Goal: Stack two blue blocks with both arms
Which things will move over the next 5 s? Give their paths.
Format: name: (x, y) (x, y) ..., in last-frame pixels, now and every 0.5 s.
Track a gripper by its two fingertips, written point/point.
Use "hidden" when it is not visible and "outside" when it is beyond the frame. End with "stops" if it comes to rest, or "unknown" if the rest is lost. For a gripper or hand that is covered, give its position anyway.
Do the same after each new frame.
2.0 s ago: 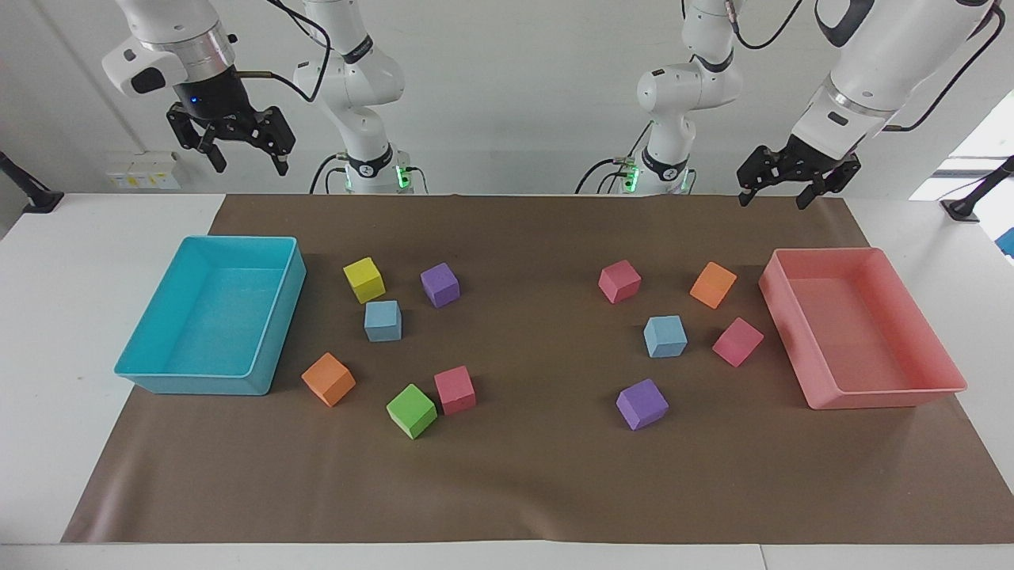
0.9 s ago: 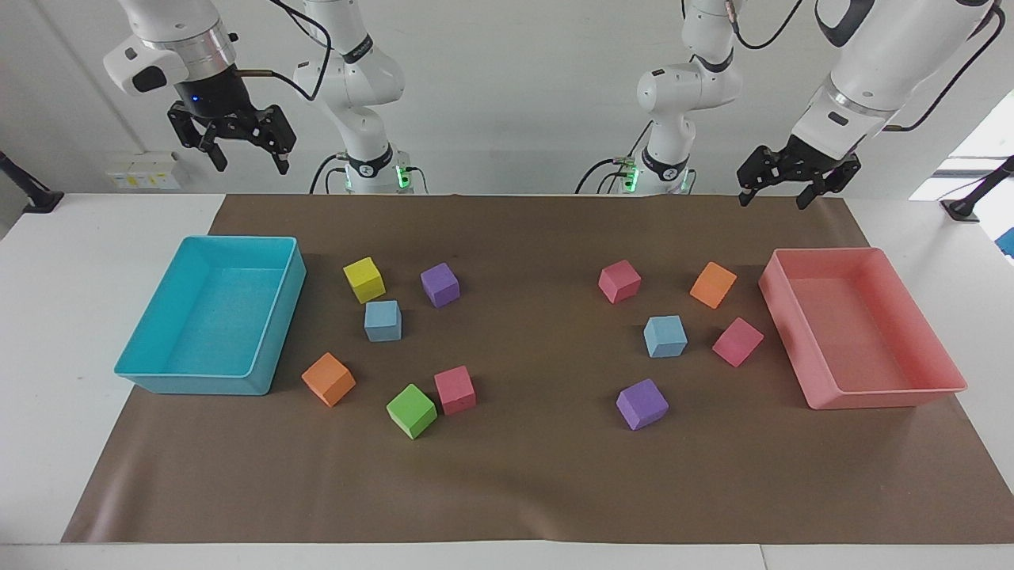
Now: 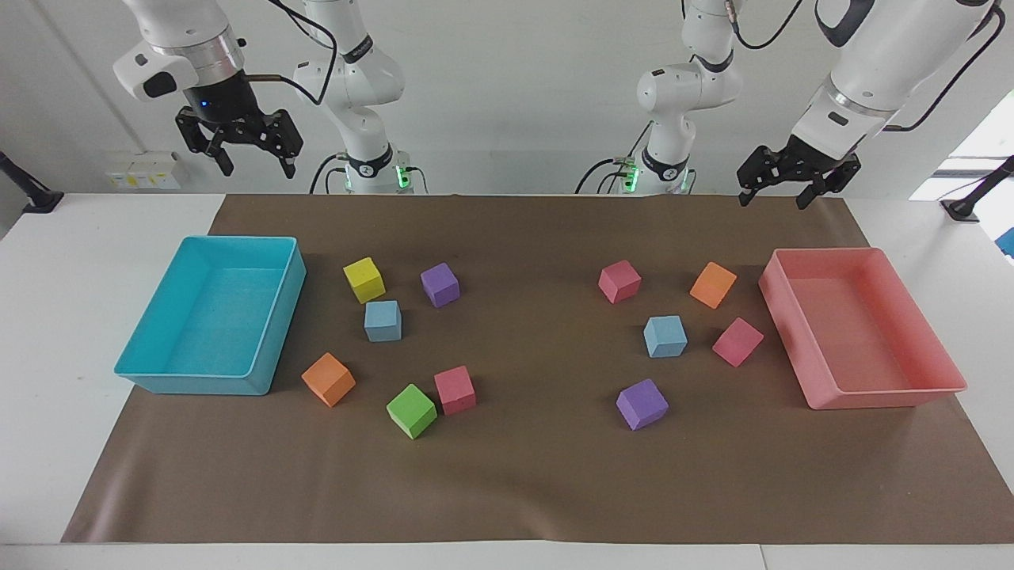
robot's left gripper: (745, 203)/(799, 206) (745, 203)/(799, 206) (745, 203)/(798, 206) (745, 203)/(798, 206) (745, 203)/(798, 206) (742, 203)/(795, 206) (737, 203)/(791, 206) (737, 203)/(791, 207) (715, 219)/(768, 221) (683, 253)/(733, 255) (678, 254)/(727, 255)
robot's right gripper: (230, 171)/(288, 174) (281, 218)/(337, 216) (321, 266)/(372, 262) (344, 289)/(392, 284) (362, 313)/(406, 307) (362, 320)/(404, 311) (354, 321)/(396, 314) (357, 321)/(398, 314) (367, 321)/(393, 317) (366, 321)/(394, 317) (397, 301)/(427, 297)

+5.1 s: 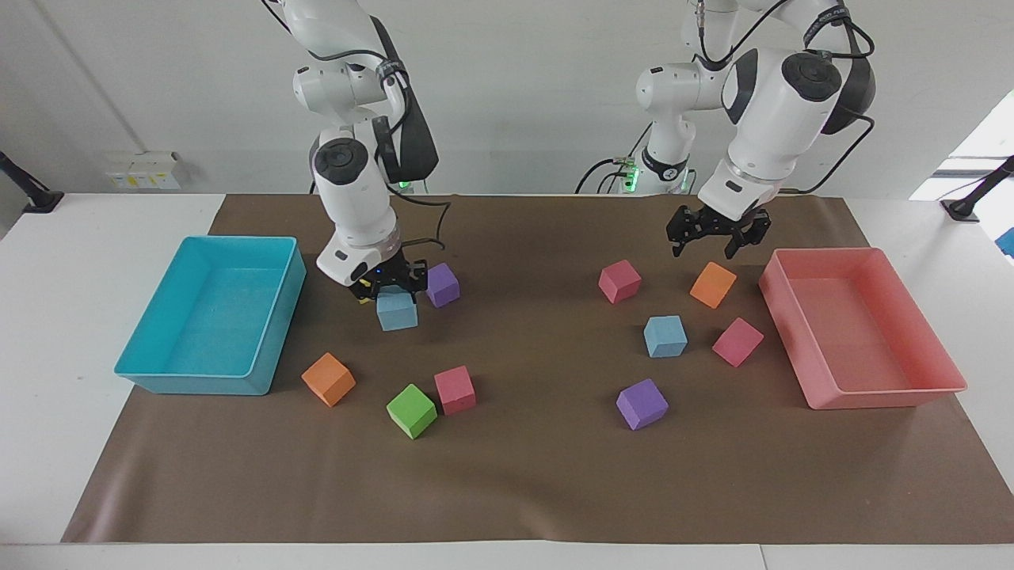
blue block: (396, 309) (488, 309) (524, 320) (541, 320) stops
robot's left gripper: (678, 254)/(727, 255) (677, 255)/(726, 257) (672, 260)/(719, 262) (672, 260)/(719, 262) (670, 268)/(717, 270) (666, 277)/(713, 279) (652, 297)/(697, 299) (652, 308)/(697, 310) (651, 323)/(695, 324) (649, 328)/(693, 329) (647, 330)/(691, 331)
robot's right gripper: (401, 300)/(432, 297) (466, 302)/(496, 302) (516, 323)/(543, 323) (526, 318)/(553, 318) (523, 318)/(550, 318) (522, 318)/(549, 318) (518, 315)/(559, 314) (513, 302)/(559, 301) (464, 280)/(514, 275) (450, 303)/(481, 290) (476, 307)/(476, 306)

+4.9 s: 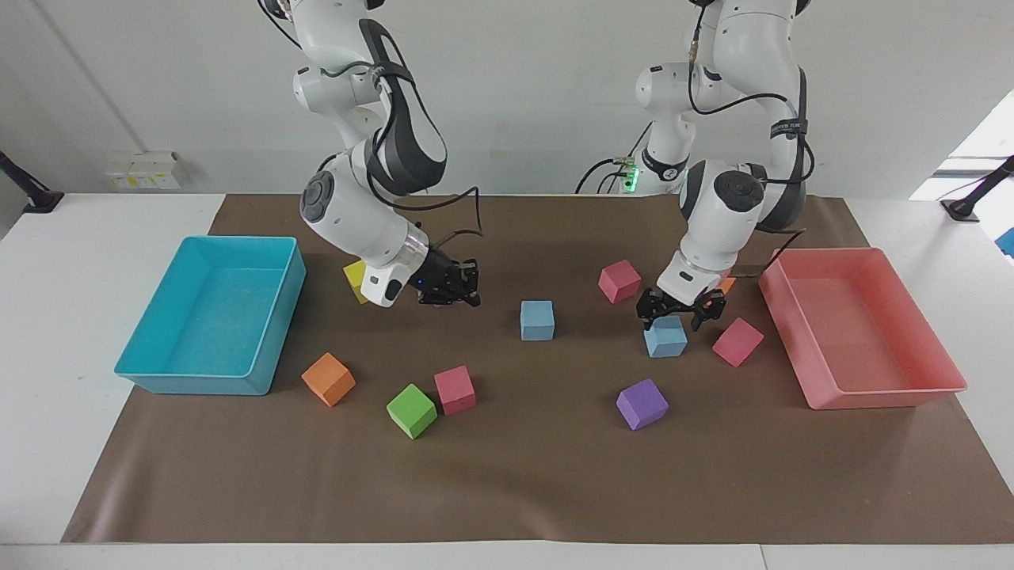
blue block: (665, 336) (665, 336) (665, 336) (665, 336) (665, 336) (654, 324) (613, 307) (588, 299) (564, 299) (549, 301) (545, 309)
robot's left gripper: (648, 330)/(691, 331) (644, 336)/(687, 336) (644, 341)/(686, 341) (647, 345)/(681, 344) (651, 346)/(677, 346) (641, 333)/(668, 331) (593, 311)/(621, 308) (557, 297)/(585, 295) (535, 301)/(563, 299) (533, 311)/(560, 309) (529, 317)/(555, 315)
robot's right gripper: (475, 304)/(477, 304) (491, 322)/(491, 322) (499, 329)/(499, 328) (506, 324)/(507, 324) stops

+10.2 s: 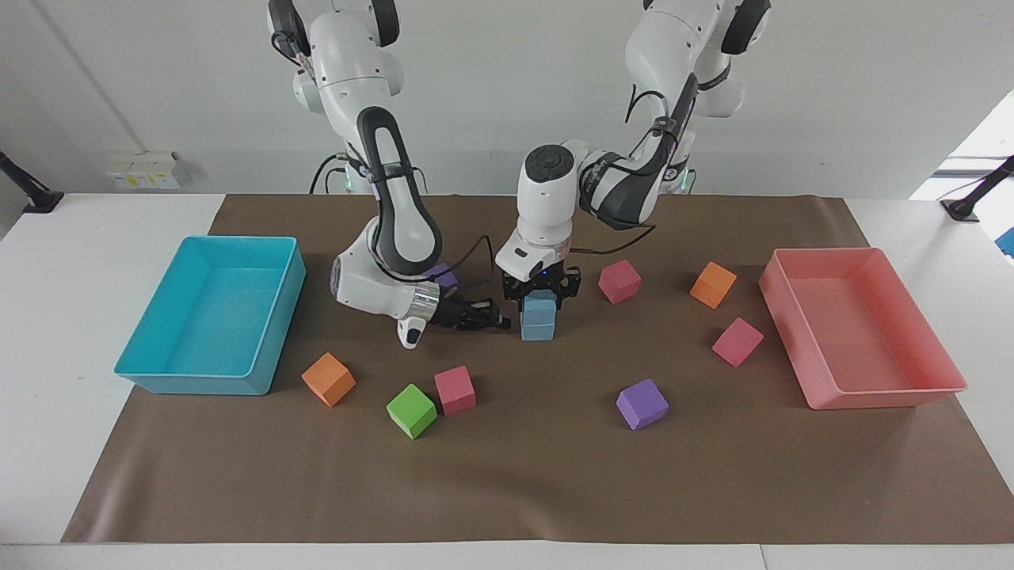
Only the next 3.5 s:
robot's left gripper: (519, 309)/(563, 307) (541, 298)/(588, 294) (640, 272)/(693, 268) (700, 250)/(754, 247) (736, 230)/(790, 226) (740, 223)/(794, 220) (738, 205)/(793, 202) (739, 203)/(793, 201)
robot's right gripper: (508, 327)/(508, 327) (502, 327)/(503, 327) (474, 326)/(486, 321) (400, 316)/(443, 307) (334, 296)/(384, 292) (264, 250)/(318, 251) (237, 212)/(294, 215) (209, 178)/(268, 181)

